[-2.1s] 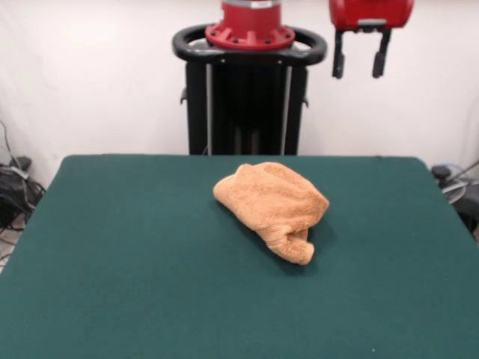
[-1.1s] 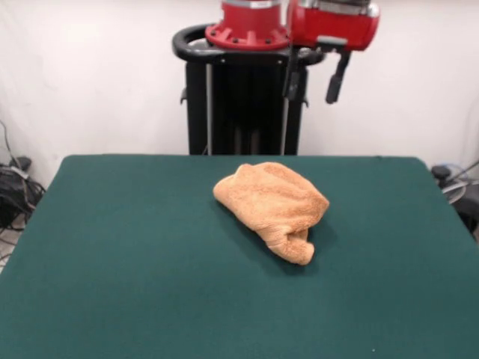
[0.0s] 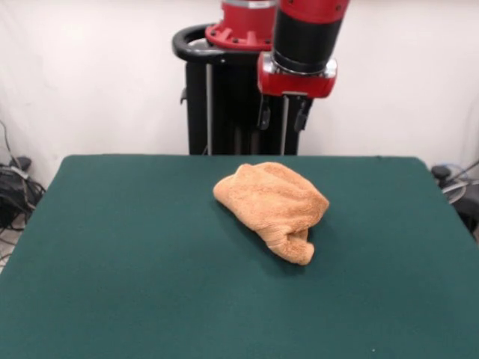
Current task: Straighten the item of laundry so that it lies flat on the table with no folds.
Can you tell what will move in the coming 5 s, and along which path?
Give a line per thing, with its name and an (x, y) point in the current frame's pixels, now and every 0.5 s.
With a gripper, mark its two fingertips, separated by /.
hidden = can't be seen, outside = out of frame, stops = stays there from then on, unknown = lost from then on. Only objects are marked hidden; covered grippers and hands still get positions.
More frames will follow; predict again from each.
robot gripper: (263, 128)/(299, 130) (263, 120)/(297, 122) (250, 118)/(285, 121) (215, 121)/(250, 124) (182, 120)/(217, 127) (196, 131)/(228, 135) (228, 136)/(259, 136) (245, 143)/(276, 141) (245, 150)/(277, 148) (240, 153)/(273, 152) (239, 152)/(272, 150)

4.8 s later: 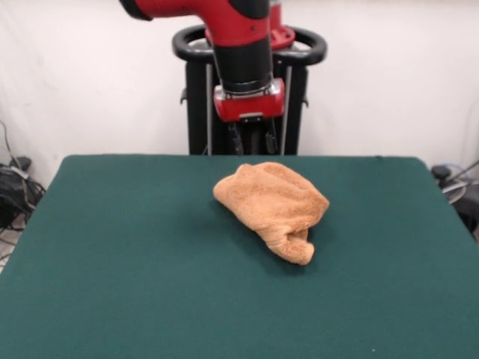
robot gripper: (239, 155)/(272, 153) (239, 148)/(270, 145) (227, 135)/(256, 132) (212, 133)/(241, 133) (205, 140)/(234, 140) (215, 139)/(243, 140) (227, 136)/(254, 136) (233, 135)/(259, 135) (228, 144)/(256, 144) (229, 146)/(258, 146) (232, 150)/(260, 149)

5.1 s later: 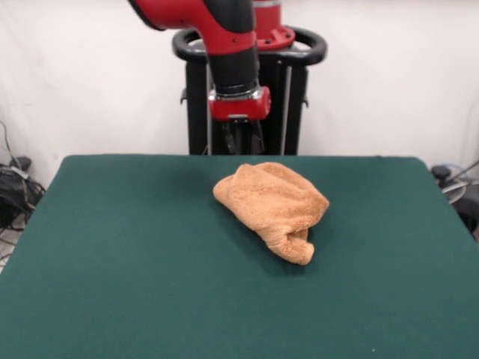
robot gripper: (232, 151)/(260, 150) (235, 154)/(262, 152) (242, 155)/(269, 153) (244, 155)/(272, 152) (239, 153)/(269, 151) (225, 147)/(254, 148) (213, 152)/(242, 153) (211, 156)/(240, 158) (210, 159)/(238, 160) stops

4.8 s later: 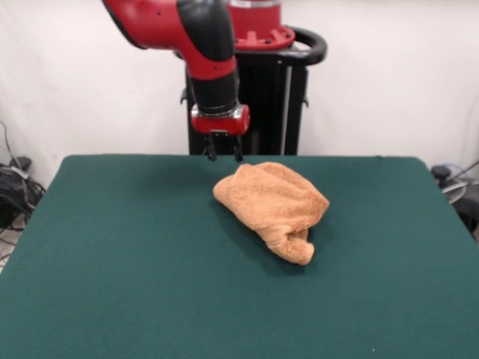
robot gripper: (213, 160)/(239, 162) (214, 162)/(241, 163) (223, 166)/(249, 166) (232, 173)/(257, 168) (234, 172)/(259, 168) (244, 164)/(269, 160) (250, 156)/(275, 153) (245, 155)/(271, 152) (239, 158)/(266, 156) (238, 160)/(266, 158) (242, 161)/(270, 158)

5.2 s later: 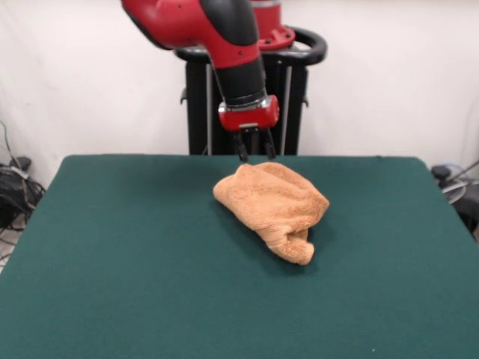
robot gripper: (244, 161)/(272, 159) (242, 158)/(269, 156) (233, 159)/(261, 159) (226, 164)/(255, 164) (224, 165)/(252, 165) (223, 165)/(252, 165) (222, 165)/(250, 166) (220, 164)/(248, 165) (221, 162)/(247, 164) (227, 157)/(253, 157) (241, 151)/(266, 150)

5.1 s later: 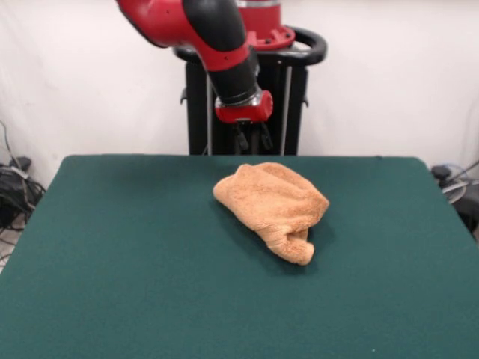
robot gripper: (245, 149)/(269, 148) (252, 154)/(276, 150) (250, 155)/(275, 151) (239, 159)/(266, 156) (233, 162)/(262, 159) (231, 164)/(261, 161) (233, 169)/(262, 166) (236, 174)/(266, 170) (241, 172)/(270, 169) stops

